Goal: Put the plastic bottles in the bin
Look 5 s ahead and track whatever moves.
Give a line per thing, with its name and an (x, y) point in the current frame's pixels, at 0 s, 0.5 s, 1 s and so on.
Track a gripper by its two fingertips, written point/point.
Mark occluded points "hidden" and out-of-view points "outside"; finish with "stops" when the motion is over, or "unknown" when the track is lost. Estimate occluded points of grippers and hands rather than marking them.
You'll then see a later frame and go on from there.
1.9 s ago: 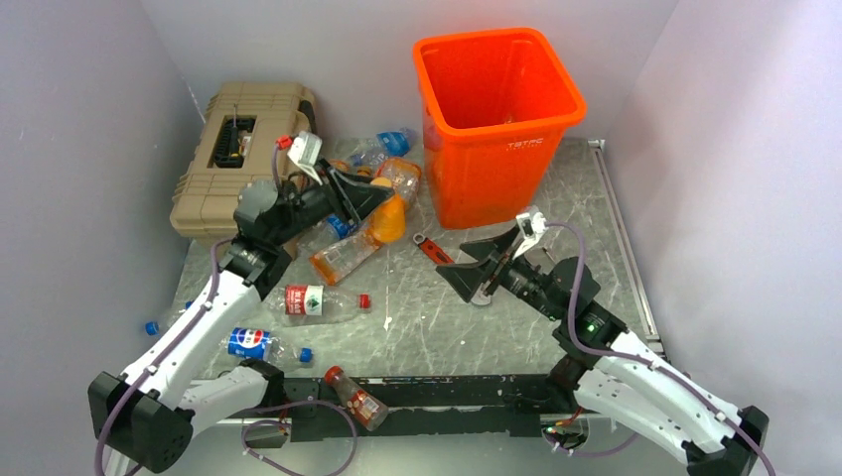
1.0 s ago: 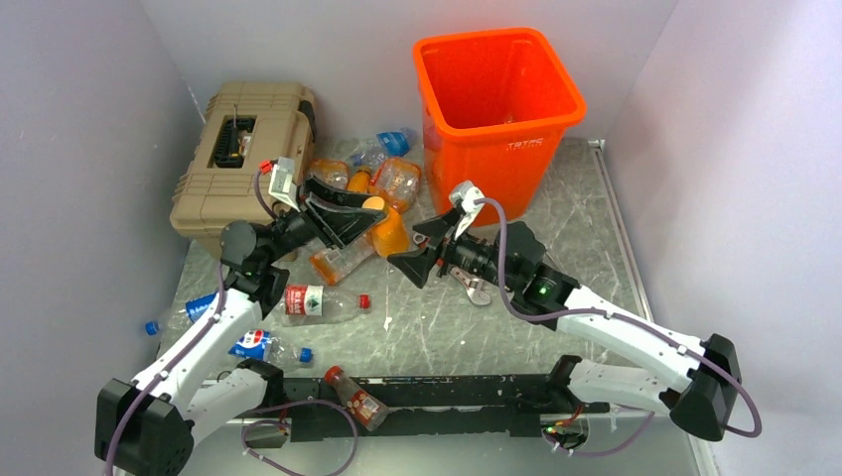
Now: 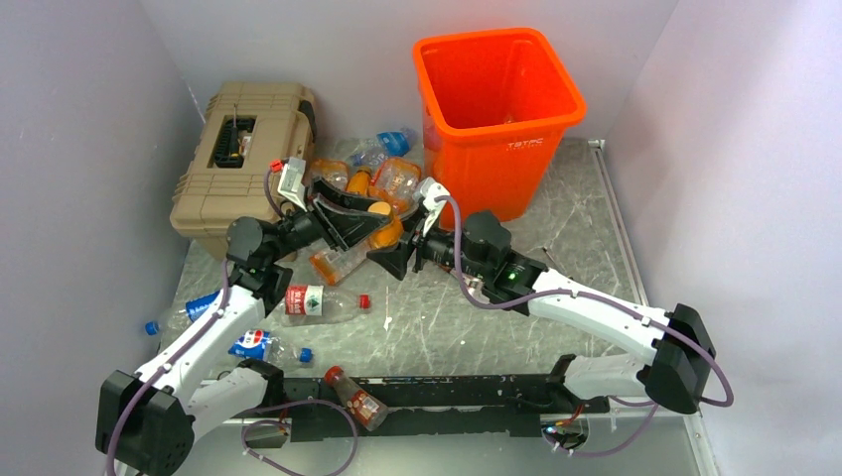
small orange juice bottle: (384, 226) (416, 213) (482, 142) (518, 74) hidden hidden hidden hidden hidden hidden hidden
robot's left gripper: (386, 207)/(389, 218) (379, 201)/(388, 228) (365, 194)/(382, 218) (366, 198)/(385, 219) (367, 198)/(387, 218) (366, 197)/(387, 216) (365, 205)/(397, 219) (320, 273)/(357, 271) (306, 318)/(341, 302) (291, 325)/(327, 305) (278, 303)/(316, 290)
robot's right gripper: (368, 251)/(384, 228) (381, 243)/(399, 219) (448, 166)/(481, 149) (486, 62)/(519, 66) (466, 64)/(508, 70) (457, 122)/(501, 113) (435, 283)/(463, 269) (410, 337)/(430, 317) (400, 331)/(421, 311) (384, 345)/(401, 320) (357, 373)/(377, 346)

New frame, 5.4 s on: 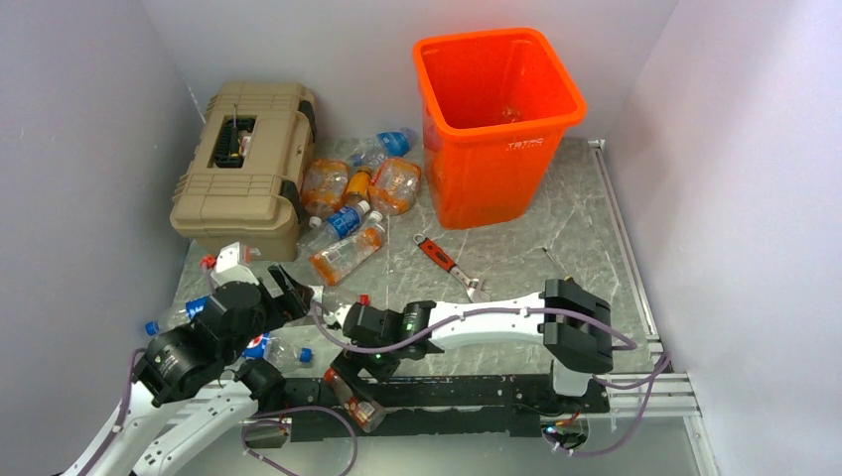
small bottle with wide red cap: (358, 400) (358, 400) (366, 389) (403, 296) (418, 265) (427, 252) (422, 249) (421, 247) (416, 249) (415, 256) (415, 258)
robot's left gripper: (274, 303)/(311, 289) (273, 302)/(310, 289) (275, 301)/(312, 288) (311, 237)/(349, 240) (392, 205)/(416, 227) (407, 215)/(418, 246) (421, 237)/(430, 264) (426, 247)/(429, 259) (419, 243)/(424, 256) (424, 254)/(426, 270) (424, 255)/(427, 271)
robot's right gripper: (358, 398)/(381, 368) (353, 406)/(377, 375) (368, 406)/(383, 385) (391, 322)/(411, 303) (421, 279)/(442, 264) (412, 269)/(433, 255) (402, 269)/(422, 253) (392, 273)/(424, 247) (435, 257)/(469, 229) (393, 239)/(425, 218) (401, 234)/(419, 223)

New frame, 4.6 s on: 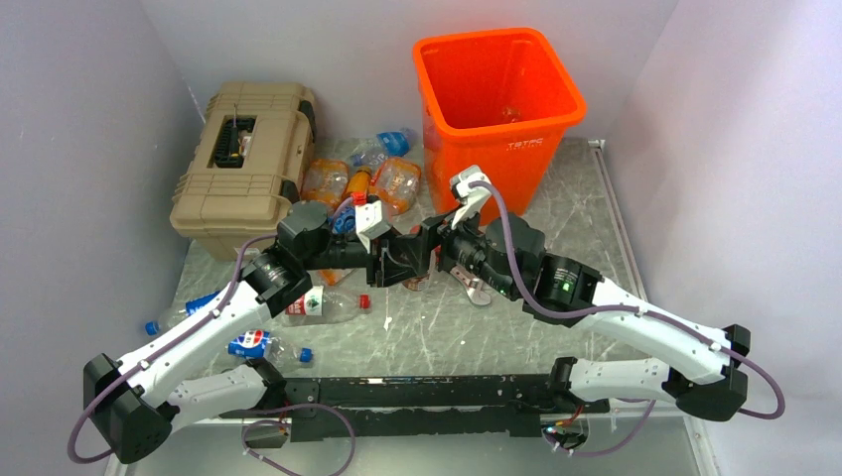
small bottle with wide red cap: (416, 258) (414, 258) (414, 258) (478, 165) (524, 99) hidden hidden hidden hidden hidden hidden
robot's left gripper: (424, 255)/(426, 270) (424, 255)/(426, 270) (423, 254)/(426, 272) (400, 227)/(417, 269) (378, 212)/(407, 246) (372, 207)/(402, 239) (367, 204)/(400, 232) (339, 196)/(379, 216) (320, 188)/(362, 204) stops
robot's right gripper: (397, 237)/(426, 219) (400, 234)/(418, 223) (400, 236)/(417, 226) (451, 168)/(474, 161) (533, 32)/(558, 37) (497, 46)/(530, 58) (486, 39)/(526, 46) (452, 171)/(486, 161) (408, 259)/(436, 249) (365, 307)/(387, 286) (353, 307)/(368, 285)

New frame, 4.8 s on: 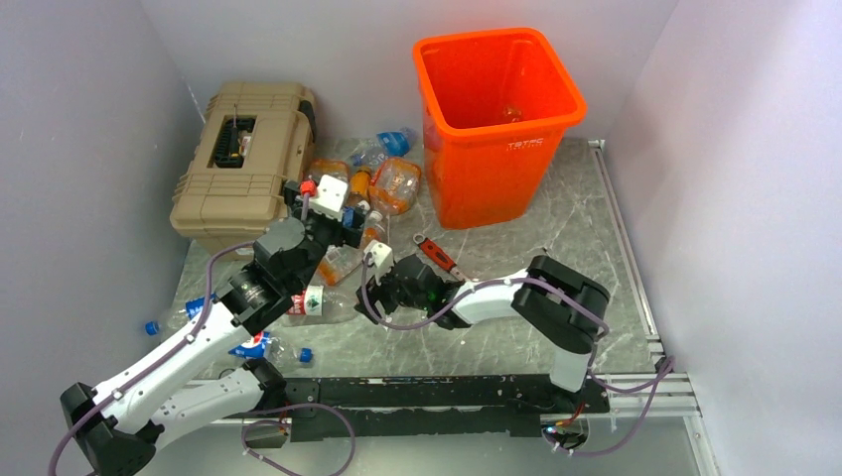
water bottle with red and white label: (317, 302) (323, 300) (329, 297) (359, 302) (388, 307) (407, 304) stops
robot's left gripper: (320, 188)/(362, 205) (321, 189)/(364, 206) (327, 193)/(369, 211) (338, 195)/(377, 216) (367, 204)/(396, 240) (375, 208)/(404, 239) (374, 218)/(404, 238) (380, 237)/(404, 248) (377, 272)/(398, 279) (369, 278)/(397, 284) (385, 296)/(419, 306)
robot's right gripper: (354, 307)/(371, 284) (349, 314)/(361, 294) (361, 312)/(368, 301) (391, 319)/(399, 306) (423, 327)/(433, 317) (427, 339)/(450, 320) (415, 338)/(425, 328) (424, 346)/(437, 338) (432, 318)/(452, 314) (417, 305)/(437, 301) (442, 290)/(467, 286)

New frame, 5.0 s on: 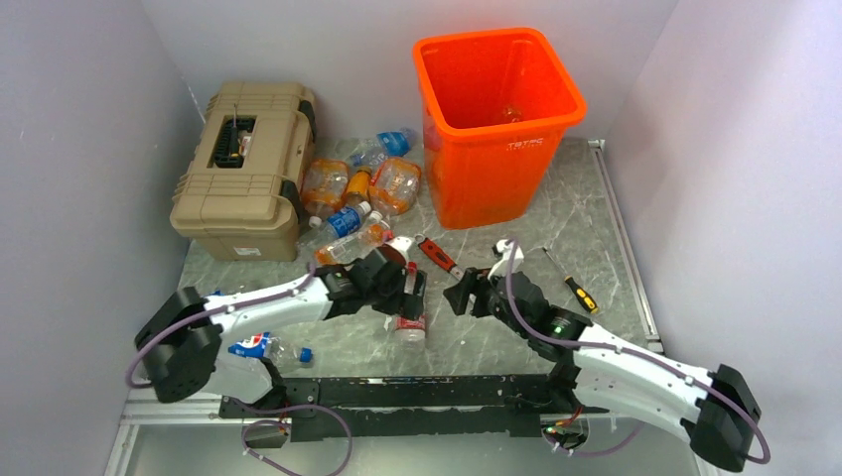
water bottle with red and white label: (410, 304) (409, 297) (403, 280) (398, 241) (388, 257) (389, 258) (389, 259) (391, 264) (436, 218) (491, 110) hidden
robot's left gripper: (387, 299)/(421, 309) (394, 314)/(425, 323) (401, 288)/(418, 298) (392, 252)/(404, 273) (382, 258)/(393, 280) (386, 262)/(397, 283) (384, 261)/(395, 283) (378, 255)/(394, 287) (360, 238)/(388, 281) (361, 235)/(391, 275) (351, 229)/(384, 266)
robot's right gripper: (445, 290)/(470, 286) (453, 293)/(478, 290) (457, 280)/(485, 274) (459, 259)/(480, 237) (416, 236)/(433, 209) (393, 226)/(407, 200) (393, 225)/(405, 208) (390, 225)/(397, 215) (448, 183)/(460, 174) (527, 40)/(548, 40) (509, 21)/(527, 25)

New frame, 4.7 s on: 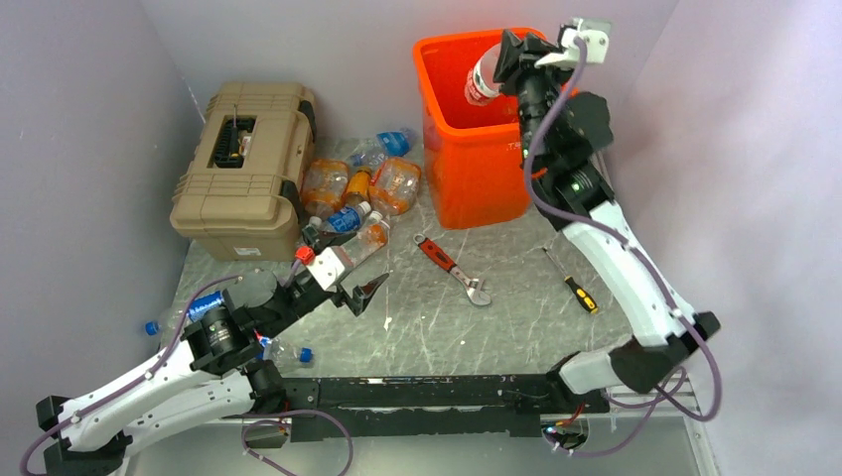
slim clear bottle with orange label and white cap: (353, 249) (353, 249) (353, 249) (353, 249) (353, 249) (353, 249) (354, 249) (357, 250) (364, 255) stops
robot's left gripper: (358, 233)/(389, 272) (348, 227)/(382, 263) (346, 226)/(381, 259) (334, 221)/(373, 248) (329, 219)/(370, 244) (341, 220)/(379, 243) (334, 231)/(367, 250) (342, 233)/(369, 256) (348, 245)/(373, 267) (362, 251)/(376, 263) (375, 225)/(390, 242)
robot's right gripper: (508, 30)/(528, 32) (503, 35)/(519, 39) (479, 36)/(518, 45) (419, 96)/(461, 81) (469, 231)/(502, 224) (450, 284)/(478, 281) (451, 280)/(477, 274) (450, 285)/(475, 277) (451, 284)/(476, 276) (453, 284)/(478, 277) (449, 261)/(472, 245)

